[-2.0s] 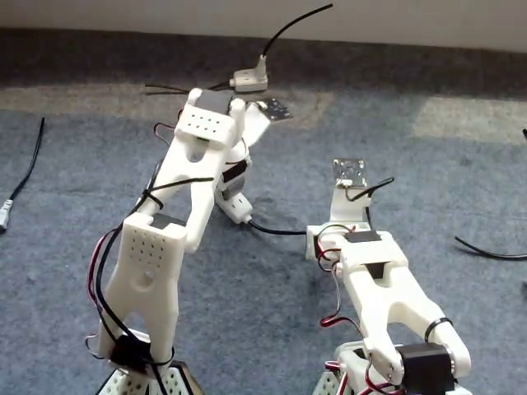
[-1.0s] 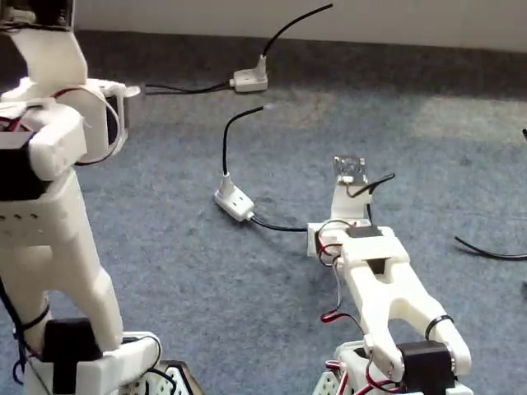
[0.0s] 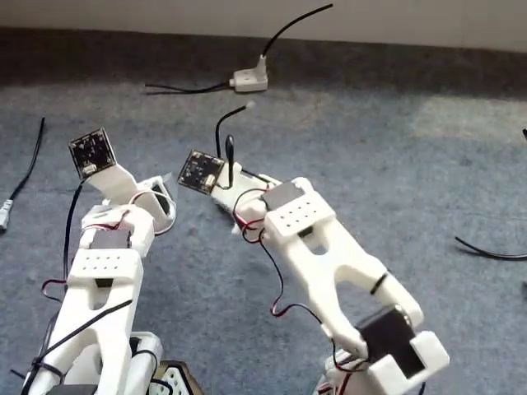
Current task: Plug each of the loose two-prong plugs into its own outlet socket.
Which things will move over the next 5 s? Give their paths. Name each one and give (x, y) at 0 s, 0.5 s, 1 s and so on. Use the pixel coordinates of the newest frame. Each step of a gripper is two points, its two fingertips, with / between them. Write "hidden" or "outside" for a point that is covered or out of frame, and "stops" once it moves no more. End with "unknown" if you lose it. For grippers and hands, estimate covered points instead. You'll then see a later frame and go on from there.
white outlet socket with black cord: hidden hidden hidden (247, 152) hidden hidden (323, 77) stops
white two-prong plug with black cord: (226, 186) (226, 186) (237, 151) (272, 115) (372, 79) (349, 69) (325, 60) (320, 58) stops
left gripper: (148, 182)/(170, 174) (147, 183)/(169, 176) (148, 182)/(170, 175) (148, 182)/(170, 174) (149, 182)/(171, 175) (152, 182)/(174, 175) (155, 182)/(176, 176) (156, 182)/(177, 176) stops
right gripper: (231, 214)/(254, 197) (224, 209)/(245, 195) (230, 178)/(252, 167) (261, 142)/(282, 134) (371, 95)/(393, 95) (422, 86)/(445, 90) (473, 76)/(497, 85) outside outside outside outside

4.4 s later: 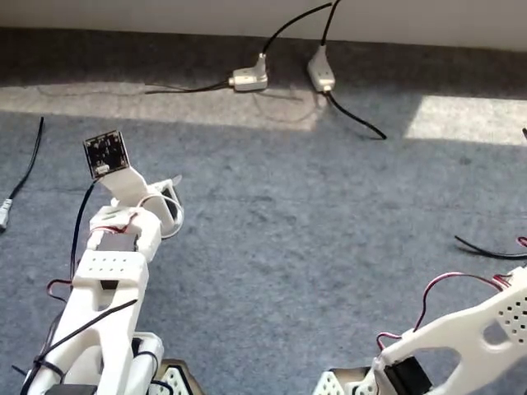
white outlet socket with black cord: hidden hidden hidden (335, 227) (357, 219) (363, 228) (358, 248) (303, 255) (303, 257) (304, 258) (329, 254)
right gripper: outside outside outside (325, 232)/(348, 232) (346, 224)/(369, 225) (358, 229)/(381, 231) (366, 244)/(387, 245) (318, 256)/(336, 252) (308, 250)/(326, 244) (312, 260)/(330, 255) (339, 260)/(357, 258)

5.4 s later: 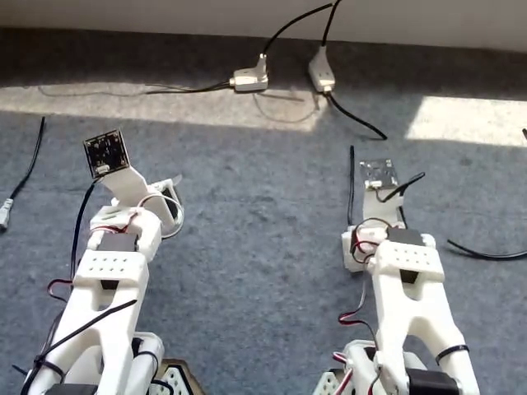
white outlet socket with black cord: (353, 250) (348, 249) (342, 249) (329, 249) (321, 248) (316, 245) stops
white two-prong plug with black cord: (4, 215) (4, 215) (4, 215) (4, 215) (4, 215) (4, 215) (4, 215) (4, 215) (3, 212) (2, 207) (2, 203)
left gripper: (159, 183)/(181, 176) (159, 183)/(181, 176) (159, 183)/(181, 176) (159, 183)/(181, 176) (147, 173)/(169, 166) (131, 159)/(153, 151) (38, 160)/(58, 151) (0, 198)/(29, 191) outside outside outside
right gripper: (365, 257)/(383, 257) (372, 239)/(390, 239) (379, 222)/(398, 222) (350, 245)/(369, 243) (355, 261)/(374, 262) (377, 272)/(394, 276) (373, 280)/(390, 284) stops

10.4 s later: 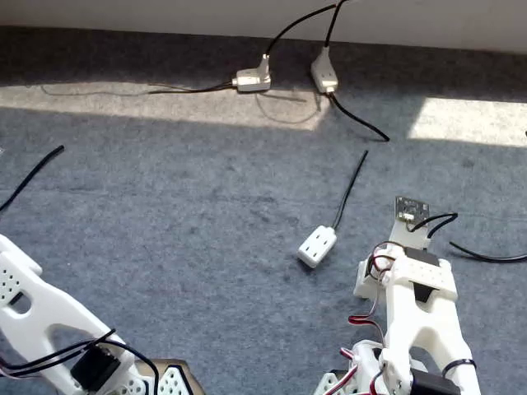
white two-prong plug with black cord: (2, 209) (2, 209) (2, 209) hidden hidden (130, 27) (314, 63) (307, 106) (296, 142) (287, 146) (271, 159)
left gripper: outside outside outside outside outside (123, 29)/(144, 27) (305, 65)/(330, 73) (299, 104)/(328, 114) (288, 145)/(312, 151) (279, 146)/(303, 149) (263, 155)/(286, 156)

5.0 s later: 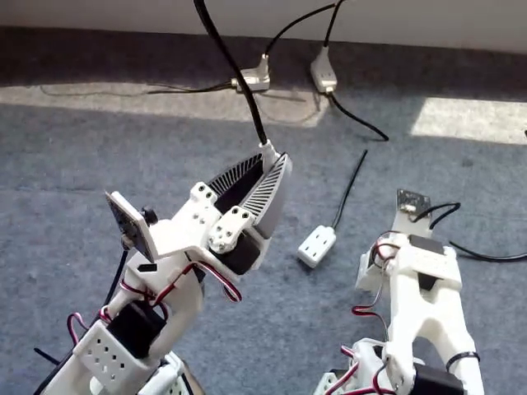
white two-prong plug with black cord: (271, 159) (286, 173) (301, 187) (277, 169) (271, 167) (270, 169) (268, 171) (267, 170) (269, 171) (275, 170) (275, 159)
left gripper: (263, 155)/(286, 156) (278, 172)/(299, 171) (293, 188)/(313, 187) (277, 170)/(286, 165) (273, 169)/(281, 163) (271, 169)/(279, 164) (270, 168)/(278, 162) (269, 167)/(277, 161) (272, 168)/(281, 163) (277, 166)/(286, 164) (277, 152)/(288, 149)
right gripper: (375, 275)/(392, 279) (390, 246)/(408, 251) (405, 218)/(425, 222) (355, 246)/(375, 242) (310, 256)/(331, 246) (305, 225)/(326, 217) (317, 200)/(337, 192) (321, 188)/(341, 181) (324, 184)/(344, 178) (384, 187)/(404, 187) (436, 238)/(454, 245)

